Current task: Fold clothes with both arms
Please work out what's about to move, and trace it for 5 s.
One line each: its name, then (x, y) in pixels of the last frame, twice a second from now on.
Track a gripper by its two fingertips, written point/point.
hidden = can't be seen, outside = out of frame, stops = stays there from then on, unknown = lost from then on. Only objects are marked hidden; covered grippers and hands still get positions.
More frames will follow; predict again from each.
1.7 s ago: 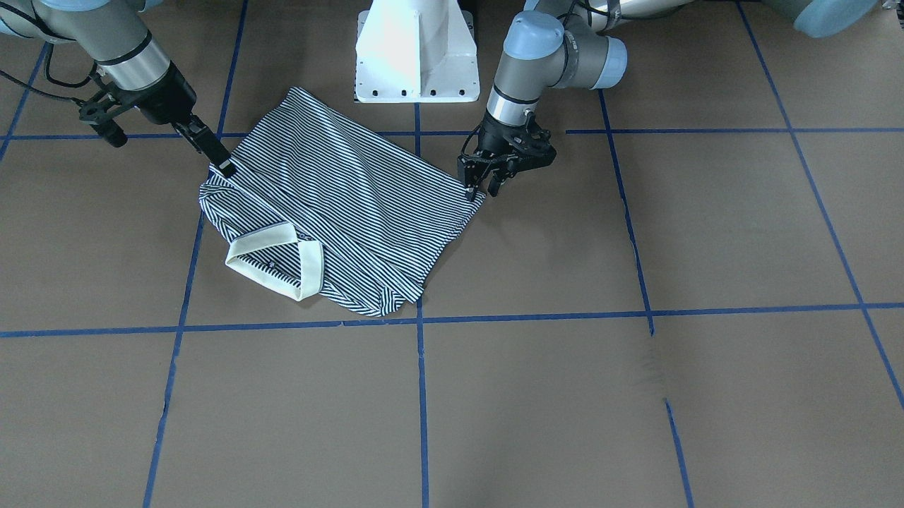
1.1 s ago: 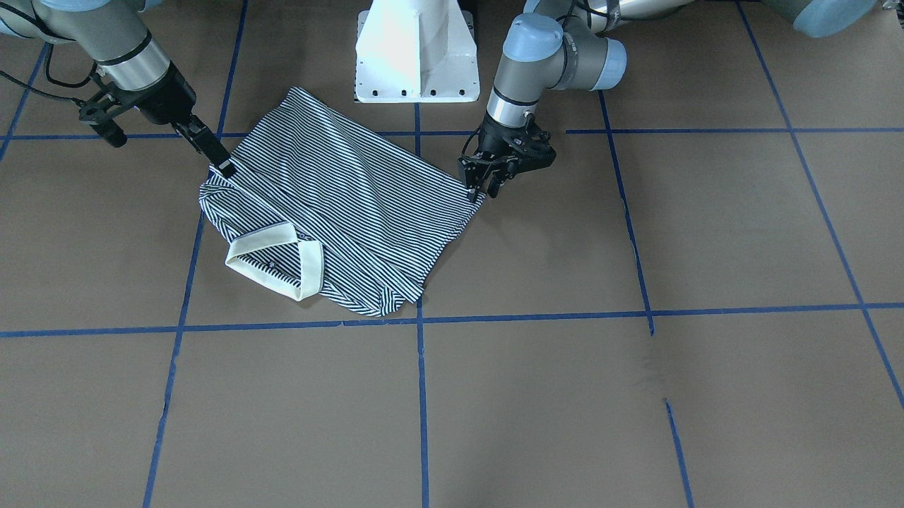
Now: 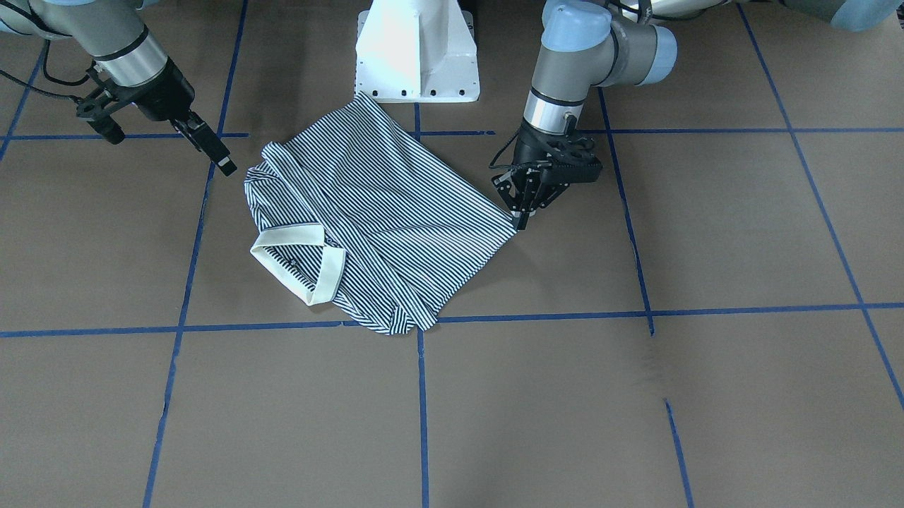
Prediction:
striped shirt with white collar: (373, 217) (406, 266) (430, 301) stops
robot's left gripper: (516, 227)/(515, 227) (520, 339)/(519, 339) (549, 404)/(530, 406) (579, 353)/(549, 352) (612, 304)/(584, 301) (615, 298)/(587, 296) (616, 298)/(589, 298) (618, 299)/(590, 298) stops
robot's right gripper: (232, 173)/(207, 151) (224, 178)/(200, 155) (218, 187)/(195, 164) (285, 197)/(254, 178) (384, 180)/(338, 170) (425, 182)/(378, 183) (416, 182)/(370, 183) (403, 181)/(358, 182) (352, 173)/(305, 175) (357, 171)/(309, 174) (395, 189)/(350, 194)

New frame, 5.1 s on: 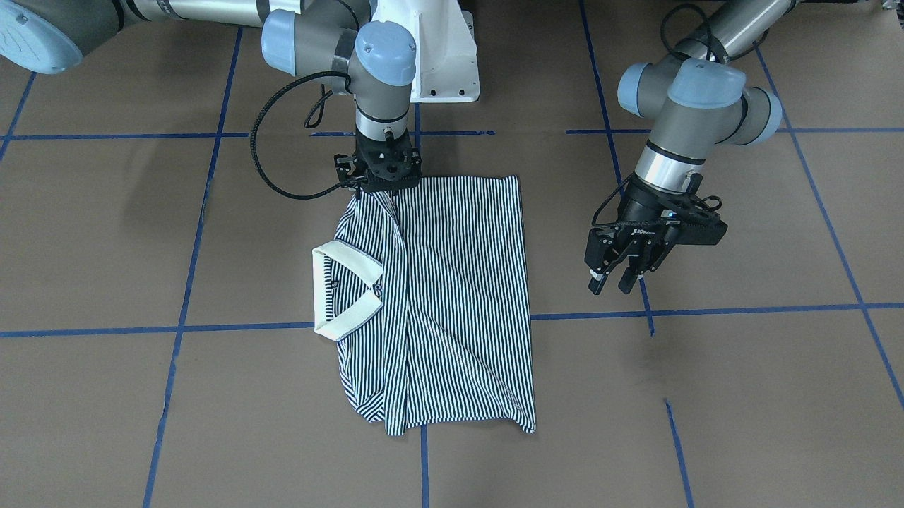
robot's right gripper: (398, 190)/(355, 195) (395, 196)/(368, 200) (396, 200)/(374, 203) (386, 204)/(384, 204) (376, 205)/(375, 205) (357, 196)/(355, 197) (361, 193)/(344, 195) (375, 207)/(329, 213) (376, 236)/(328, 240) (373, 257)/(324, 263) (332, 267)/(281, 275)

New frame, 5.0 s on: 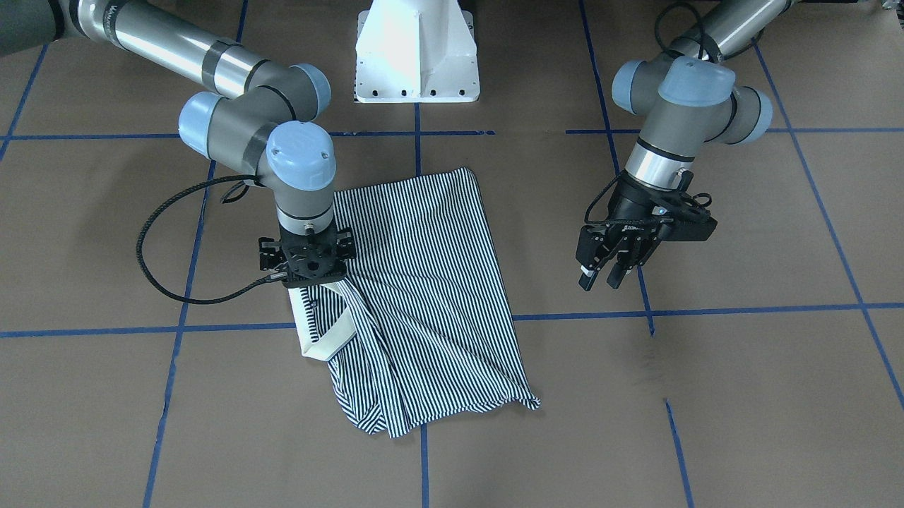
robot's left gripper: (610, 288)/(584, 289) (609, 288)/(583, 289) (607, 286)/(581, 287) (596, 272)/(570, 271) (592, 265)/(566, 263) stops
robot's right gripper: (335, 268)/(284, 275) (291, 271)/(237, 279) (349, 291)/(294, 299) (386, 316)/(333, 322) (382, 324)/(330, 330) (362, 335)/(310, 342) (320, 361)/(263, 371) (339, 342)/(280, 348) (353, 258)/(306, 248) (354, 231)/(318, 216) (354, 223)/(320, 206)

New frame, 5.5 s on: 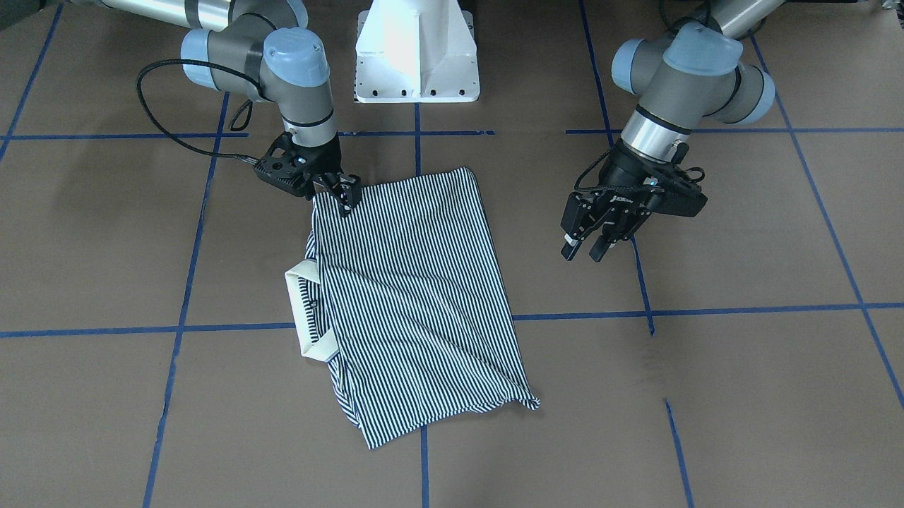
striped shirt with white collar: (412, 303) (412, 303) (412, 303) (412, 301) (412, 299) (412, 294) (411, 287) stops
robot's left gripper: (592, 261)/(566, 259) (592, 261)/(566, 259) (593, 262)/(567, 260) (593, 262)/(567, 260) (586, 255)/(561, 254) (558, 217)/(536, 216) (506, 170)/(485, 173) (487, 151)/(465, 155) (487, 154)/(467, 158) stops
robot's right gripper: (346, 214)/(314, 199) (348, 210)/(317, 196) (343, 209)/(322, 199) (337, 203)/(335, 203) (340, 193)/(338, 193) (346, 177)/(344, 176) stops

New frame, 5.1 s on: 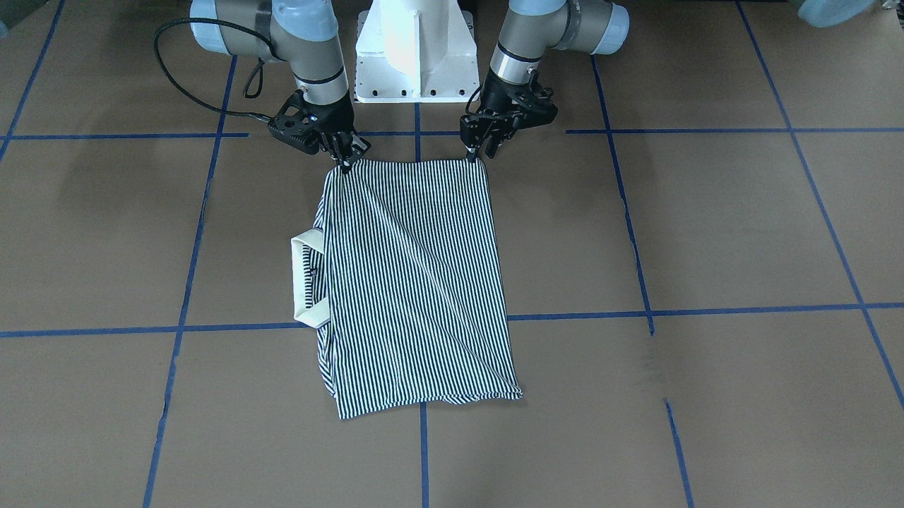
striped shirt with white collar: (411, 285) (411, 285) (411, 285) (409, 270) (404, 236) (407, 257) (409, 277) (409, 286) (408, 291) stops
robot's left gripper: (487, 158)/(469, 162) (483, 161)/(468, 165) (475, 165)/(474, 166) (472, 154)/(471, 154) (468, 106)/(468, 106) (482, 152)/(482, 152) (490, 213)/(489, 213) (515, 313)/(513, 313) (545, 329)/(516, 334) (547, 282)/(534, 281) (663, 278)/(662, 278)
robot's right gripper: (347, 171)/(345, 170) (346, 171)/(344, 170) (346, 171)/(344, 170) (345, 169)/(343, 169) (332, 129)/(330, 128) (340, 164)/(339, 163) (351, 236)/(349, 234) (357, 336)/(348, 332) (365, 364)/(322, 345) (288, 338)/(234, 322) (123, 327)/(62, 322)

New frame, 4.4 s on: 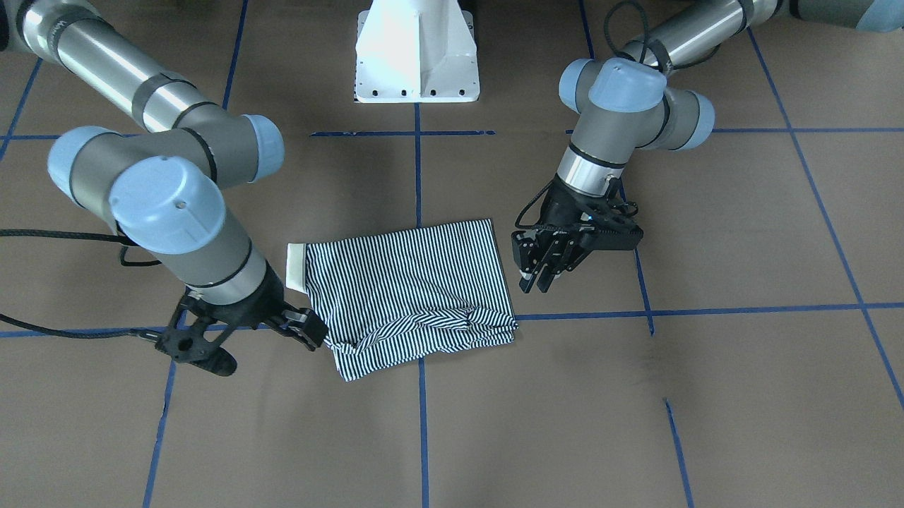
robot's left gripper: (543, 291)/(521, 292) (628, 275)/(628, 275) (838, 295)/(818, 289) outside outside outside outside outside outside outside outside
robot's right gripper: (313, 345)/(259, 326) (160, 327)/(101, 320) outside outside outside outside outside outside outside outside outside

